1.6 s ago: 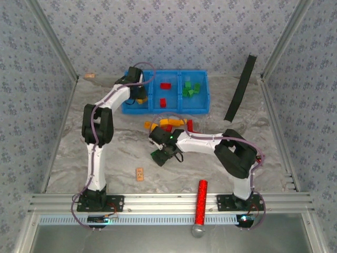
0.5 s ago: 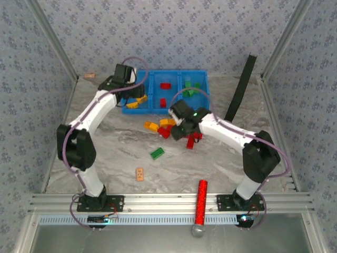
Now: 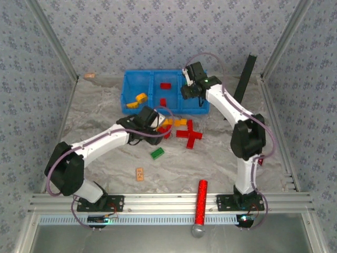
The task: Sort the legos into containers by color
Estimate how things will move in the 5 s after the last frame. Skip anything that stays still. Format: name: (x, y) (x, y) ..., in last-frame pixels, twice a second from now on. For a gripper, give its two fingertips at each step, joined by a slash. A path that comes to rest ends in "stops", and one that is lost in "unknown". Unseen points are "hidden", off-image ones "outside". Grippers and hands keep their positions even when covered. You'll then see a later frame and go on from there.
long green brick: (157, 153) (157, 153) (157, 153) (157, 154) (157, 155) hidden (195, 100) hidden hidden (197, 102) (197, 102)
robot's left gripper: (150, 131)/(159, 137) (153, 145)/(161, 152) (156, 149)/(164, 156) (155, 151)/(162, 156) (158, 148)/(163, 150) (180, 104)/(185, 107) (195, 89)/(200, 91) (190, 96)/(194, 97) (189, 97)/(194, 97) (189, 97)/(197, 97) (194, 93)/(201, 95)
robot's right gripper: (186, 93)/(196, 89) (190, 92)/(199, 89) (189, 94)/(199, 91) (188, 92)/(199, 88) (192, 92)/(204, 89) (207, 111)/(223, 111) (209, 132)/(224, 133) (204, 139)/(220, 141) (204, 139)/(220, 140) (192, 143)/(207, 144) (187, 144)/(201, 145)

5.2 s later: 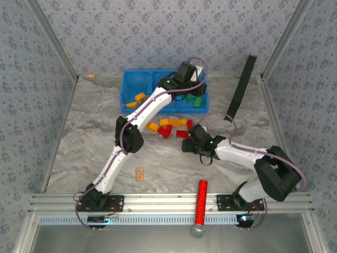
long red brick: hidden hidden hidden (167, 109) (163, 94) hidden hidden hidden (165, 98) stops
small yellow brick: (147, 125) (147, 125) (147, 125) (147, 125) hidden hidden (156, 125) (156, 125) (154, 126) (147, 129) hidden
robot's left gripper: (196, 87)/(203, 89) (177, 96)/(185, 99) (135, 121)/(143, 122) (134, 121)/(144, 120) (138, 125)/(147, 123) (141, 126)/(150, 124) (145, 124)/(154, 122) (150, 121)/(159, 119) (148, 122)/(155, 121) (146, 126)/(150, 125) (138, 108)/(143, 108)
robot's right gripper: (186, 145)/(199, 147) (188, 147)/(197, 147) (185, 144)/(191, 144) (168, 118)/(174, 117) (166, 102)/(172, 101) (161, 106)/(171, 103) (162, 105)/(171, 103) (163, 105)/(172, 103) (166, 107)/(174, 105) (168, 108)/(176, 106) (178, 121)/(188, 118)

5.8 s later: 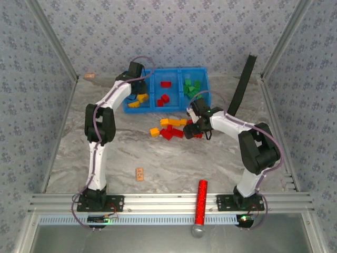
long red brick: (196, 134) hidden (191, 133) (181, 104) (168, 84) (166, 92) (171, 104) stops
small yellow brick: hidden (140, 99) hidden hidden hidden (132, 102) (132, 102) (132, 102) (132, 102) (132, 102) hidden
small yellow brick: (154, 132) (154, 132) (154, 132) (154, 132) (154, 132) (154, 132) (154, 132) (153, 133) (148, 133) (145, 133) hidden
robot's left gripper: (138, 90)/(143, 90) (137, 92)/(144, 91) (135, 98)/(144, 97) (131, 105)/(142, 104) (135, 125)/(146, 123) (144, 135)/(155, 132) (148, 131)/(159, 128) (149, 134)/(158, 131) (149, 134)/(155, 132) (141, 120)/(147, 118) (132, 95)/(138, 92)
robot's right gripper: (189, 134)/(203, 128) (192, 138)/(199, 135) (192, 142)/(196, 141) (183, 117)/(186, 116) (168, 97)/(171, 96) (165, 101)/(169, 99) (166, 102)/(171, 100) (167, 98)/(172, 96) (178, 109)/(186, 106) (172, 129)/(181, 123) (174, 134)/(182, 128)

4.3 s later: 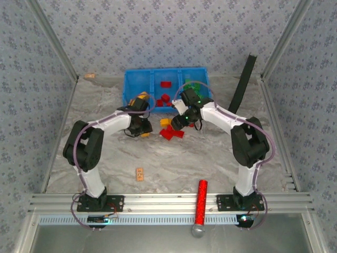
long red brick: (178, 133) (178, 133) (178, 133) (180, 135) (176, 117) hidden hidden hidden hidden hidden hidden
small yellow brick: (145, 133) hidden hidden hidden (143, 105) hidden hidden hidden (143, 105) hidden hidden
robot's left gripper: (142, 133)/(149, 131) (135, 98)/(142, 95) (136, 92)/(142, 90) (137, 94)/(144, 91) (135, 99)/(144, 95) (131, 100)/(142, 96) (143, 122)/(155, 121) (153, 123)/(164, 123) (158, 120)/(170, 120) (160, 120)/(171, 120) (159, 123)/(168, 122)
robot's right gripper: (175, 126)/(184, 121) (173, 132)/(182, 126) (174, 136)/(182, 131) (177, 136)/(181, 133) (177, 126)/(181, 123) (167, 97)/(171, 95) (163, 97)/(168, 95) (162, 100)/(169, 97) (169, 91)/(178, 87) (193, 99)/(203, 97) (202, 106)/(212, 105)

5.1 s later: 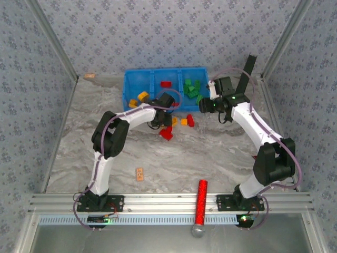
long red brick: (190, 121) (190, 121) (190, 121) (190, 121) (191, 121) (193, 122) (187, 107) (172, 98) hidden hidden (174, 99)
small yellow brick: hidden (157, 124) (153, 123) hidden hidden (140, 102) (140, 102) (140, 102) hidden (140, 102) (140, 102)
robot's left gripper: (158, 124)/(167, 123) (154, 126)/(160, 125) (146, 114)/(152, 113) (136, 92)/(142, 91) (134, 93)/(139, 92) (133, 99)/(140, 98) (131, 102)/(140, 100) (128, 111)/(139, 109) (139, 126)/(150, 127) (146, 125)/(157, 127) (160, 120)/(171, 124)
robot's right gripper: (202, 106)/(212, 105) (201, 112)/(210, 111) (194, 121)/(203, 121) (189, 120)/(198, 120) (188, 119)/(195, 119) (190, 121)/(194, 121) (184, 109)/(188, 108) (168, 92)/(172, 91) (164, 97)/(168, 95) (163, 99)/(169, 97) (189, 94)/(196, 92)

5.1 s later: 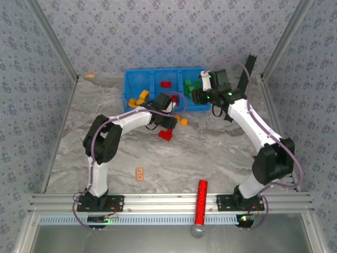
long yellow brick: (174, 119) hidden hidden hidden hidden hidden hidden hidden hidden hidden (140, 98)
robot's left gripper: (162, 120)/(173, 124) (168, 118)/(178, 122) (169, 119)/(176, 122) (170, 120)/(175, 122) (168, 118)/(173, 119) (153, 99)/(158, 100) (132, 96)/(137, 96) (136, 93)/(140, 93) (135, 101)/(142, 100) (134, 99)/(141, 98) (133, 108)/(142, 107)
robot's right gripper: (194, 95)/(202, 94) (205, 105)/(214, 104) (206, 108)/(215, 107) (205, 111)/(215, 110) (199, 119)/(208, 119) (177, 127)/(187, 127) (165, 123)/(175, 125) (166, 125)/(177, 128) (166, 128)/(174, 130) (168, 131)/(173, 132) (174, 127)/(177, 128)

